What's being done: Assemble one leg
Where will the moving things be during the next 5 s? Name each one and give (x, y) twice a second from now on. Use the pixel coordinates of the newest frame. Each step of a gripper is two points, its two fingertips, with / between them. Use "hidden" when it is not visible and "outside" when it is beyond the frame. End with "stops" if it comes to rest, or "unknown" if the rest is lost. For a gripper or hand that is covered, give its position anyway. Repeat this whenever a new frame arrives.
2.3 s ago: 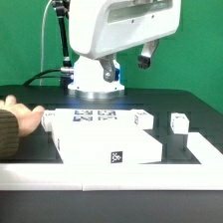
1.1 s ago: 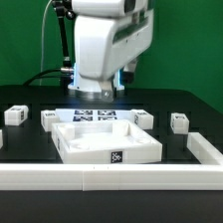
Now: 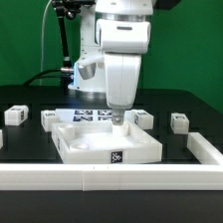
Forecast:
white square tabletop: (104, 142) (104, 142) (104, 142) (104, 142) (104, 142) (99, 142) (110, 144) (132, 148) (148, 150) (156, 151) (156, 151)
gripper: (117, 123)/(116, 109) (115, 123)/(114, 109) (105, 125)/(101, 113) (106, 132)/(101, 120) (98, 135)/(95, 124) (96, 130)/(96, 129) (96, 130)/(96, 129) (122, 134)/(122, 132) (153, 138)/(152, 137) (153, 139)/(152, 137) (154, 145)/(149, 132)

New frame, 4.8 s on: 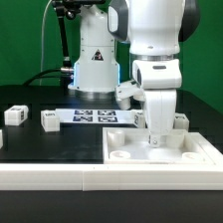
gripper: (154, 144)/(150, 133) (154, 145)/(149, 132) (159, 120)/(155, 111) (156, 120)/(158, 110) (161, 126)/(181, 118) (161, 124)/(189, 119) (169, 122)/(201, 120) (169, 122)/(200, 119) (169, 123)/(201, 120) (166, 123)/(197, 121) (169, 124)/(199, 123)

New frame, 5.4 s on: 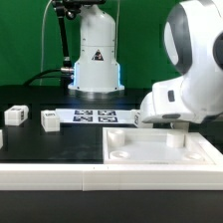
white table leg: (180, 123) hidden hidden hidden (185, 99) (187, 99) (198, 96) (204, 97) (201, 103) (197, 109) (190, 112)
gripper: (168, 124)/(197, 123) (171, 124)/(192, 123) (175, 124)/(188, 123) (175, 123)/(188, 122) (177, 89)/(190, 88) (178, 99)/(192, 97) (194, 94)/(209, 91) (198, 97)/(214, 95) (191, 102)/(207, 100) (188, 105)/(204, 103) (181, 106)/(196, 105)

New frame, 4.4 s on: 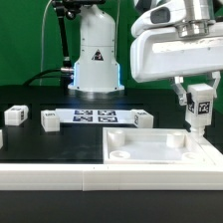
white table leg: (199, 109) (190, 111) (193, 115) (196, 128) (197, 131) (198, 133) stops
gripper: (190, 103)/(206, 101) (181, 104)/(196, 102) (183, 109)/(199, 107) (186, 122)/(201, 120) (188, 128)/(203, 126) (184, 128)/(208, 126) (178, 127)/(212, 124) (176, 123)/(210, 119) (183, 125)/(216, 117) (180, 126)/(214, 116) (186, 127)/(210, 121)

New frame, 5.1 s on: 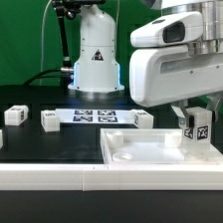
gripper: (186, 127)/(210, 121) (190, 126)/(207, 122) (187, 125)/(207, 125) (188, 124)/(206, 126) (181, 124)/(214, 127) (174, 126)/(219, 126) (175, 128)/(218, 125) (178, 129)/(215, 123) (188, 128)/(205, 125) (190, 127)/(208, 126) (190, 126)/(209, 128)

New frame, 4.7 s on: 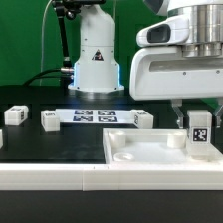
gripper: (189, 127)/(209, 127) (191, 126)/(210, 128) (190, 125)/(212, 130) (181, 125)/(221, 130) (175, 129)/(219, 129) (179, 130)/(220, 127) (185, 130)/(208, 127) (187, 129)/(205, 128) (190, 129)/(210, 130) (193, 126)/(211, 130) (193, 127)/(210, 130)

